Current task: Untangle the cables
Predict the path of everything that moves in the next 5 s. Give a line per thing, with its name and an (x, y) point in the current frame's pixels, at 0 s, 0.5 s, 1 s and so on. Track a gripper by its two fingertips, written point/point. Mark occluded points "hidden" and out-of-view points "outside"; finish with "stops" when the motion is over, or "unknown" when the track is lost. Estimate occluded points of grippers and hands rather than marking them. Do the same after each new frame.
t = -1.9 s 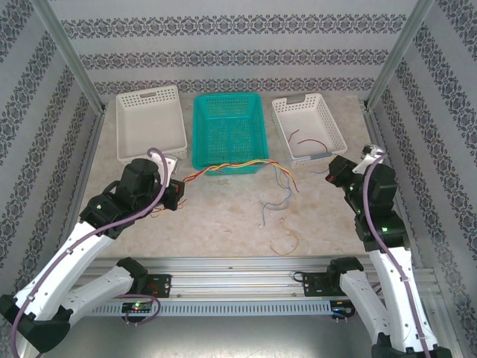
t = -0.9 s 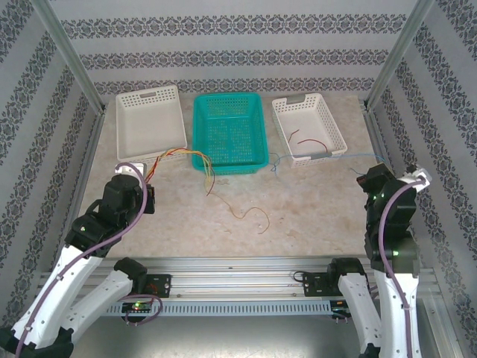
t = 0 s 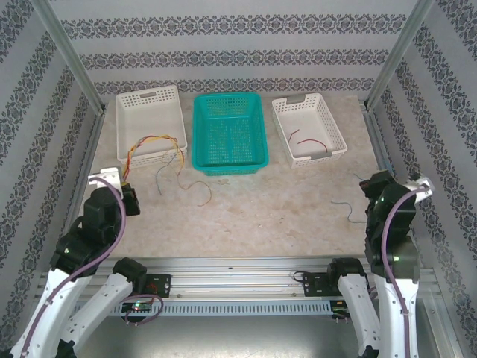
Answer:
blue cable: (359, 204) (319, 188) (279, 172) (230, 128) (188, 106) (168, 128) (176, 142) (196, 169) (208, 185) (209, 188) (210, 188)
blue cable: (154, 157) (181, 165) (208, 174) (217, 181) (222, 188) (223, 189) (223, 190) (224, 191) (228, 192) (237, 191) (241, 188)
red cable: (136, 157) (156, 163) (176, 169) (186, 176) (192, 183) (194, 185) (194, 185) (195, 186) (195, 187) (203, 185) (210, 181)
red cable: (142, 151) (164, 156) (186, 162) (197, 170) (206, 179) (208, 181) (208, 182) (208, 182) (210, 183) (218, 182) (224, 176)
yellow cable: (174, 166) (197, 175) (220, 184) (231, 192) (236, 197) (236, 198) (237, 198) (237, 198) (239, 198) (244, 198) (247, 195)
yellow cable: (140, 151) (161, 158) (181, 164) (192, 172) (200, 179) (201, 181) (201, 182) (202, 182) (203, 183) (211, 183) (216, 179)
yellow cable: (145, 151) (165, 158) (186, 164) (195, 172) (204, 180) (206, 182) (206, 182) (206, 183) (207, 183) (215, 183) (219, 179)
robot's left gripper: (125, 184)/(125, 184) (158, 181)/(158, 181) (171, 181)/(171, 181) (170, 191)/(170, 191) (178, 196)/(178, 196) (180, 198)/(180, 198) (181, 199)/(181, 199) (181, 199)/(181, 199) (182, 199)/(182, 199) (193, 197)/(193, 197) (206, 194)/(206, 194)
robot's right gripper: (384, 172)/(384, 172) (314, 156)/(314, 156) (273, 152)/(273, 152) (242, 89)/(242, 89) (196, 60)/(196, 60) (167, 79)/(167, 79) (171, 109)/(171, 109) (172, 119)/(181, 120) (177, 95)/(193, 92) (197, 174)/(210, 168) (206, 180)/(210, 179)

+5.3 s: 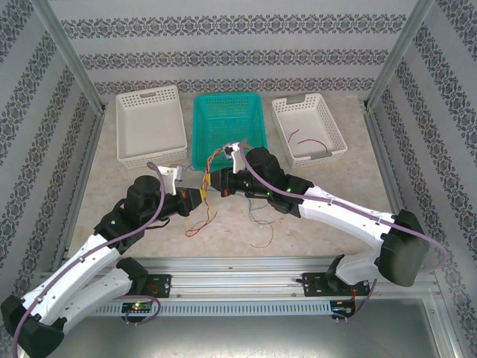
blue cable: (210, 189) (210, 190) (210, 190) (210, 190) (210, 190) (210, 190) (210, 187) (188, 176) (112, 112) (122, 91) (140, 110)
blue cable: (240, 186) (229, 192) (220, 199) (216, 203) stops
red cable: (211, 177) (195, 178) (158, 192) (137, 201) stops
red cable: (224, 172) (199, 182) (184, 201) (180, 211) stops
yellow cable: (247, 194) (239, 198) (232, 203) stops
yellow cable: (216, 175) (193, 183) (167, 204) (156, 216) stops
yellow cable: (219, 175) (196, 183) (172, 203) (163, 214) stops
robot's left gripper: (204, 192)/(204, 192) (192, 187)/(192, 187) (162, 180)/(162, 180) (176, 196)/(178, 196) (169, 190)/(183, 187) (176, 180)/(184, 178) (181, 177)/(181, 177) (158, 151)/(158, 151) (103, 72)/(103, 72) (105, 45)/(105, 45) (119, 68)/(119, 68)
robot's right gripper: (208, 177)/(208, 177) (227, 174)/(227, 174) (293, 156)/(293, 156) (239, 187)/(248, 183) (235, 188)/(245, 183) (246, 189)/(257, 182) (248, 191)/(259, 184) (248, 191)/(259, 184) (245, 191)/(255, 185) (239, 187)/(250, 179) (234, 188)/(245, 181)

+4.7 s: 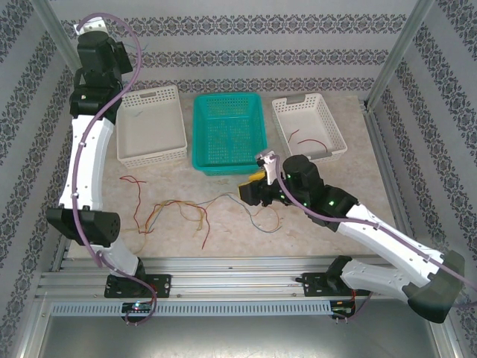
blue cable: (127, 82) (149, 129) (155, 132) (161, 135) stops
blue cable: (216, 203) (216, 203) (216, 203) (216, 203) (216, 203) (216, 203) (216, 203) (217, 201) (225, 195) (241, 185) (241, 187)
red cable: (180, 211) (180, 211) (180, 211) (180, 211) (180, 211) (180, 211) (180, 211) (181, 206) (195, 193) (222, 176) (223, 182)
yellow cable: (230, 205) (230, 205) (230, 205) (230, 205) (230, 205) (230, 205) (230, 205) (230, 203) (236, 197) (247, 188) (249, 190)
yellow cable: (155, 216) (155, 216) (155, 216) (155, 216) (155, 216) (155, 216) (155, 216) (158, 212) (174, 199) (204, 179) (205, 184)
yellow cable: (162, 215) (162, 215) (162, 215) (162, 215) (162, 215) (162, 215) (162, 214) (165, 210) (180, 198) (209, 179) (210, 184)
robot's left gripper: (104, 47)/(104, 47) (133, 95)/(133, 95) (143, 115)/(143, 115) (139, 122)/(157, 114) (125, 123)/(148, 108) (121, 165)/(145, 150) (122, 168)/(146, 153) (126, 167)/(149, 153) (146, 175)/(166, 163) (177, 182)/(192, 173) (197, 181)/(204, 178)
robot's right gripper: (238, 188)/(248, 180) (229, 189)/(241, 181) (226, 191)/(238, 183) (220, 200)/(233, 192) (199, 219)/(212, 210) (185, 212)/(198, 204) (190, 211)/(199, 206) (201, 208)/(201, 208) (210, 180)/(210, 180) (240, 172)/(240, 172) (243, 178)/(243, 178)

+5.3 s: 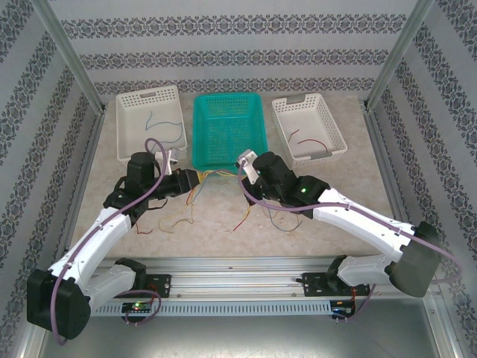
blue cable: (241, 189) (242, 188) (245, 186) (249, 185) (252, 183) (257, 182) (257, 181) (255, 176) (252, 155) (258, 157) (271, 163)
red cable: (224, 185) (224, 182) (228, 178) (232, 175) (236, 172) (242, 171) (247, 172) (252, 170) (233, 161) (198, 137) (180, 123)
yellow cable: (250, 191) (252, 191) (255, 190) (259, 190) (262, 189) (267, 188) (267, 185) (265, 179) (255, 153) (246, 157) (244, 161)
yellow cable: (206, 186) (206, 185) (213, 182) (220, 179) (227, 176) (232, 173) (237, 172) (243, 173) (238, 169) (278, 181) (312, 192)
yellow cable: (210, 186) (211, 185) (218, 182) (224, 179) (231, 176) (236, 173) (241, 172) (247, 173) (241, 167) (280, 179) (314, 191)
robot's left gripper: (199, 178)/(202, 177) (200, 177)/(200, 177) (209, 176)/(209, 176) (217, 174)/(217, 174) (216, 172)/(216, 172) (217, 168)/(217, 168) (224, 171)/(224, 171) (229, 171)/(229, 171) (209, 167)/(209, 167) (172, 153)/(172, 153) (179, 141)/(180, 141)
robot's right gripper: (242, 181)/(242, 181) (238, 183)/(247, 176) (223, 185)/(233, 179) (216, 181)/(225, 179) (233, 170)/(233, 170) (229, 181)/(237, 177) (213, 186)/(224, 179) (216, 175)/(223, 171) (234, 177)/(234, 177) (280, 184)/(281, 184) (305, 194)/(306, 194)

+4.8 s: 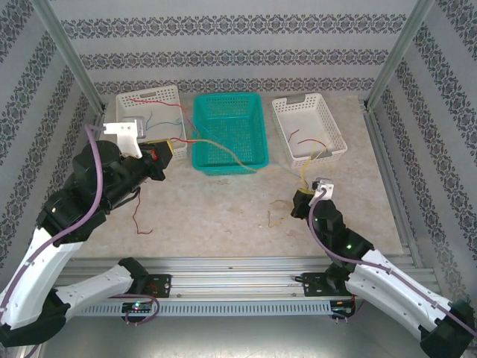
blue cable: (261, 158) (286, 169) (311, 179) (325, 185) (317, 183) (316, 182) (312, 177) (308, 171) (304, 158) (292, 151) (271, 158)
red cable: (177, 122) (185, 125) (177, 124) (175, 117) (197, 109) (221, 125) (224, 133) (227, 142) stops
yellow cable: (240, 160) (250, 163) (245, 174) (244, 177) (262, 167) (275, 169) (259, 164) (242, 159) (237, 157) stops
yellow cable: (302, 188) (328, 198) (340, 202) (347, 203) (348, 203) (346, 201) (337, 192) (327, 184) (316, 171) (305, 164) (291, 169)
yellow cable: (303, 186) (329, 197) (342, 202) (348, 204) (349, 204) (347, 202) (338, 193) (328, 184) (316, 169) (302, 159) (288, 163)
robot's left gripper: (170, 142)/(170, 142) (184, 144)/(185, 144) (166, 146)/(166, 146) (178, 140)/(178, 140) (208, 127)/(208, 128) (228, 136)/(228, 136) (221, 126)/(244, 135) (213, 124)/(240, 132) (206, 151)/(231, 158) (216, 155)/(238, 160) (228, 159)/(241, 160)
robot's right gripper: (298, 190)/(299, 190) (322, 204)/(323, 204) (344, 211)/(345, 212) (341, 211)/(342, 212) (346, 213)/(347, 214) (342, 213)/(342, 213) (336, 210)/(337, 210) (319, 188)/(320, 188) (308, 171)/(308, 171) (298, 158)/(298, 157) (267, 176)/(267, 176)

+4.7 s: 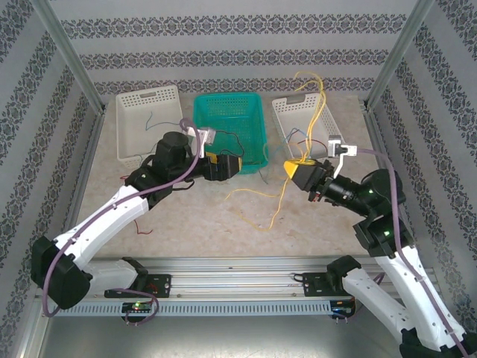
blue cable: (280, 149) (265, 165) (250, 180) (240, 187) (240, 186) (239, 186) (236, 194) (234, 199) (226, 206) stops
yellow cable: (237, 157) (237, 157) (237, 157) (237, 157) (237, 157) (237, 157) (237, 157) (247, 160) (249, 166) stops
yellow cable: (300, 164) (285, 172) (271, 180) (262, 186) (262, 186) (262, 187) (264, 193) (271, 207) (261, 220) (258, 222) (258, 222)
yellow cable: (297, 158) (282, 166) (267, 173) (259, 179) (258, 179) (257, 181) (260, 189) (266, 204) (250, 219) (245, 222) (245, 222)
robot's left gripper: (221, 158)/(240, 162) (231, 158)/(242, 159) (243, 159)/(249, 159) (246, 161)/(247, 158) (248, 162)/(247, 160) (247, 166)/(246, 165) (243, 176)/(243, 176) (228, 176)/(232, 177) (204, 180)/(213, 182) (185, 174)/(199, 177) (182, 175)/(197, 177)
robot's right gripper: (285, 163)/(285, 163) (263, 182)/(263, 182) (259, 190)/(259, 190) (253, 198)/(253, 198) (253, 194)/(253, 193) (256, 189)/(256, 189) (259, 193)/(259, 193) (267, 198)/(277, 199) (267, 176)/(281, 176) (221, 144)/(235, 142) (215, 155)/(229, 152)

